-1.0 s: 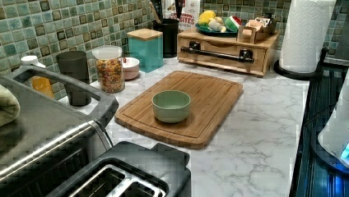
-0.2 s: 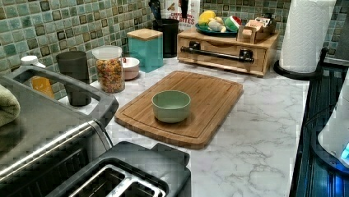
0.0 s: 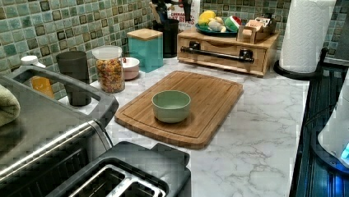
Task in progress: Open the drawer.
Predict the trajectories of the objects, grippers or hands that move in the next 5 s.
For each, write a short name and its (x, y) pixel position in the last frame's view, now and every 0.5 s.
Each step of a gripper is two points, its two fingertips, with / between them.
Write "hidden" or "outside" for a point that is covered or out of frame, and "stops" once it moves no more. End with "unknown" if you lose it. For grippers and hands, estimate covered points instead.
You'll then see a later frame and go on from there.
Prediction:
robot gripper: (166, 26)/(188, 21) (185, 35)/(200, 25) (193, 39)/(207, 29) (204, 43)/(215, 31) (214, 46)/(222, 33) (213, 55)/(221, 42) (211, 62)/(219, 48) (207, 65)/(217, 52) (207, 68)/(216, 55) (209, 70)/(217, 57) (204, 73)/(214, 60)

